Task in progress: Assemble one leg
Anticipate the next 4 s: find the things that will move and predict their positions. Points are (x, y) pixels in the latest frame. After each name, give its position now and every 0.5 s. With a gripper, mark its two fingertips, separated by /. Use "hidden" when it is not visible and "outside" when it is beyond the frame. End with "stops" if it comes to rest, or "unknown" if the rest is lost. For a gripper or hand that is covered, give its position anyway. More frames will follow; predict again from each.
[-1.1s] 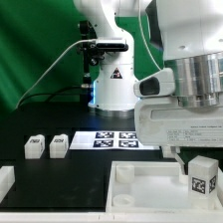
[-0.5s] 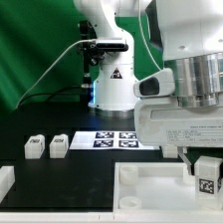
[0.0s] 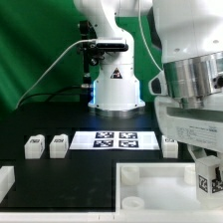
white table leg with tags: (211, 182) (214, 183) (215, 183) (215, 183) (216, 183) (214, 182) (214, 183) (211, 183) (209, 183)
gripper: (209, 175)/(221, 180) (216, 176)/(221, 183) (207, 171)/outside (197, 174)/outside (195, 180)/outside (206, 178)/outside (216, 177)/outside (218, 178)/(216, 187) (217, 174)/(214, 190)

